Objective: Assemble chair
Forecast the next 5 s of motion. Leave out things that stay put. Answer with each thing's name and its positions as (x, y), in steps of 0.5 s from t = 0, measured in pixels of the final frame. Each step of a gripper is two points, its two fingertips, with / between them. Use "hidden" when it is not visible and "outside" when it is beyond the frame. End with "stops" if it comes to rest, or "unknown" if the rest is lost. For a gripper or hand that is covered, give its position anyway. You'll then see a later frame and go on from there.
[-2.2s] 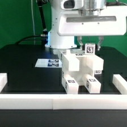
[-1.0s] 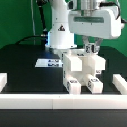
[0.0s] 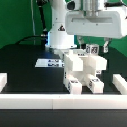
gripper: (86, 49)/(102, 52) (83, 50)/(104, 51) (83, 51)/(103, 50) (88, 51)/(97, 50) (88, 51)/(97, 50) (89, 50)/(97, 51) (90, 50)/(97, 51) (91, 50)/(97, 51) (92, 50)/(98, 51) (87, 49)/(104, 52) (86, 50)/(106, 51)

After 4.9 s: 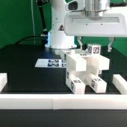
gripper: (86, 50)/(106, 51) (86, 51)/(106, 50) (87, 51)/(103, 50) (91, 51)/(99, 50) (91, 51)/(99, 51) (91, 51)/(99, 51) (92, 50)/(99, 51) (93, 50)/(100, 52) (92, 50)/(102, 52) (88, 50)/(106, 52) (88, 50)/(108, 51)

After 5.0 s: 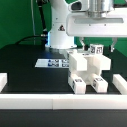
gripper: (88, 50)/(108, 51) (87, 51)/(108, 51) (91, 51)/(103, 51) (93, 51)/(101, 51) (93, 51)/(101, 51) (93, 51)/(102, 51) (86, 50)/(106, 51) (91, 40)/(110, 40) (92, 38)/(111, 37) (92, 38)/(111, 38) (98, 39)/(116, 39)

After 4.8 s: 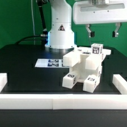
white chair assembly: (85, 67) (85, 67) (85, 67) (85, 67) (85, 68) (83, 69) (81, 72) (79, 73) (78, 74) (76, 75) (75, 75)
white cube nut with tags: (97, 49) (97, 49) (97, 49) (97, 50) (97, 50) (95, 51) (93, 52) (92, 53) (91, 54) (89, 54) (89, 54)
gripper: (95, 37)/(114, 37) (99, 41)/(117, 42) (100, 44)/(117, 45) (103, 50)/(119, 51) (99, 51)/(116, 52) (96, 52)/(114, 53) (93, 52)/(111, 53) (91, 53)/(110, 54) (88, 54)/(107, 55) (91, 53)/(109, 53) (96, 48)/(114, 48)

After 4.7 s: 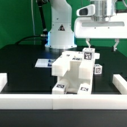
white cube nut with tags: (98, 69) (98, 69) (98, 69) (98, 69) (98, 69) (98, 69) (98, 69) (98, 69) (98, 69) (99, 69) (100, 62)
gripper: (94, 50)/(112, 50) (96, 50)/(113, 50) (95, 53)/(112, 53) (95, 60)/(113, 61) (95, 61)/(112, 62) (94, 63)/(112, 64) (92, 64)/(109, 65) (92, 67)/(108, 68) (91, 68)/(107, 69) (96, 69)/(103, 69) (96, 69)/(103, 69)

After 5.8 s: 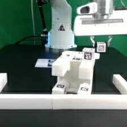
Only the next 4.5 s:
white cube nut with tags: (101, 47) (97, 41) (88, 36) (81, 36) (73, 40) (70, 43) (63, 47) (65, 48) (66, 49) (66, 50)
gripper: (97, 47)/(105, 46) (95, 40)/(103, 40) (82, 36)/(91, 35) (78, 35)/(87, 35) (66, 41)/(76, 40) (65, 42)/(75, 41) (57, 47)/(67, 46) (59, 48)/(69, 47) (59, 49)/(69, 48) (59, 50)/(69, 49)

